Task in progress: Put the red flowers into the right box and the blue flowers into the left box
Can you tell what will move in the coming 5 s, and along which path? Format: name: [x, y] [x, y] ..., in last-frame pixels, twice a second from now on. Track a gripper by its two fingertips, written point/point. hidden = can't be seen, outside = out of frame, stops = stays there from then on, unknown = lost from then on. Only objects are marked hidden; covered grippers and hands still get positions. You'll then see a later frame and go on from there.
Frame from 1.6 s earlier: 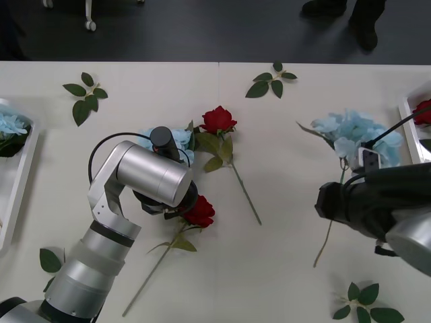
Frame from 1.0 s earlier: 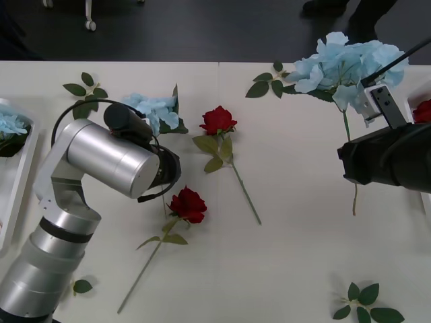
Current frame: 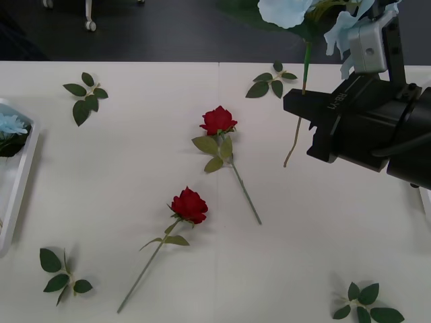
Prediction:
large blue hydrangea: [310, 28] [232, 27] [154, 25] [75, 24] [65, 54] [62, 55] [62, 55] [62, 55] [59, 52] hidden hidden
robot's left gripper: outside outside outside outside [55, 167]/[34, 158] [88, 182]/[79, 146] [104, 167]/[101, 128] [126, 159]/[123, 132] [129, 146]/[129, 145] [129, 145]/[129, 145] [95, 138]/[95, 138]
robot's right gripper: [287, 96]/[287, 96] [240, 95]/[240, 95] [168, 96]/[169, 95] [114, 71]/[114, 71] [85, 102]/[86, 102] [81, 105]/[81, 105] [80, 105]/[80, 105] [80, 105]/[80, 105] [80, 105]/[81, 105] [71, 122]/[89, 89] [53, 137]/[86, 83]

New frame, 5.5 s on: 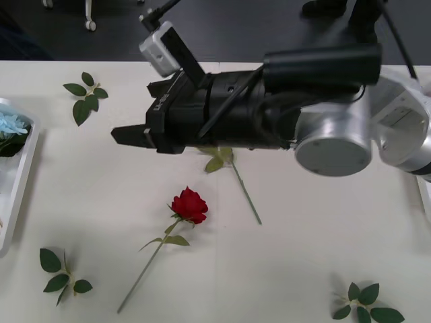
red rose: [224, 153] [224, 153] [224, 153] [224, 153] [224, 153] [224, 153] [224, 153] [226, 155] [227, 156] [255, 128] [335, 96]
robot's left gripper: outside outside outside outside outside outside [72, 210]/[37, 197] [134, 229]/[101, 210] [156, 250]/[125, 225] [172, 252]/[143, 228] [176, 256]/[148, 233]
robot's right gripper: [115, 130]/[147, 90] [137, 145]/[180, 127] [153, 160]/[196, 150] [181, 160]/[220, 155] [199, 168]/[235, 164] [207, 170]/[242, 168] [213, 174]/[243, 172] [232, 174]/[232, 174] [232, 176]/[232, 176] [259, 150]/[259, 149] [329, 130]/[330, 130]

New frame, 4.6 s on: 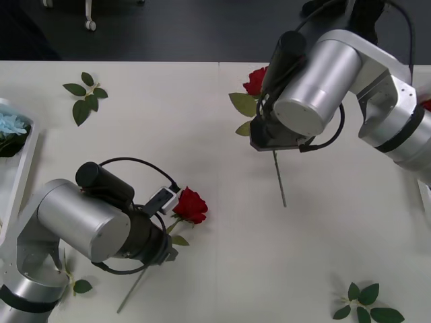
red rose: [261, 121] [353, 90] [423, 77] hidden hidden hidden hidden hidden hidden hidden hidden
red rose: [170, 236] [170, 236] [171, 236] [171, 237] [173, 234] [191, 215] [209, 168] [196, 116] [182, 92] [178, 85] [180, 82]
robot's left gripper: [173, 253]/[145, 230] [179, 257]/[152, 233] [174, 250]/[161, 239] [166, 245]/[166, 245] [166, 243]/[166, 243] [177, 232]/[177, 232] [211, 194]/[210, 194] [196, 152]/[195, 152] [199, 140]/[199, 139] [203, 134]/[203, 134] [203, 134]/[203, 133]
robot's right gripper: [269, 143]/[270, 143] [354, 120]/[354, 120] outside outside outside outside outside outside outside [400, 101]/[418, 75] [343, 167]/[350, 123]

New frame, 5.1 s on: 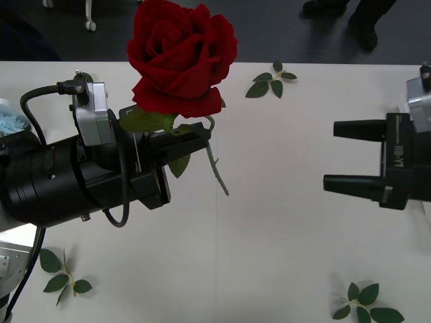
red rose: [180, 81] [180, 82] [180, 82] [182, 80] [185, 78] [184, 79] [208, 73] [271, 57] [333, 40] [412, 44] hidden
robot's left gripper: [203, 134]/[203, 133] [204, 134]/[203, 133] [204, 134]/[203, 133] [204, 134]/[203, 133] [205, 138]/[202, 130] [214, 167]/[194, 105] [214, 167]/[193, 106] [160, 162]/[143, 101] [99, 183]/[90, 122] [58, 173]/[50, 121] [22, 179]/[19, 133]
robot's right gripper: [323, 178]/[331, 131] [247, 205]/[255, 152] [204, 208]/[217, 157] [204, 186]/[209, 172] [207, 178]/[207, 178] [207, 178]/[207, 178] [210, 173]/[210, 172] [273, 113]/[273, 112] [351, 105]/[351, 105] outside outside

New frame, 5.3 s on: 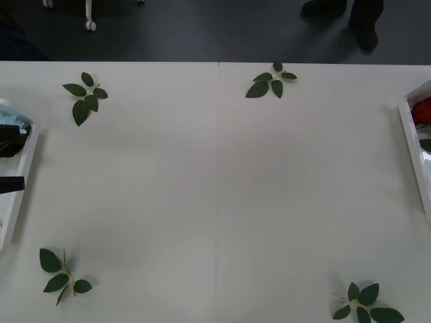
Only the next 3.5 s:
robot's right gripper: outside outside outside outside outside [422, 163]/outside [410, 185]/[405, 130] [405, 196]/[395, 140]

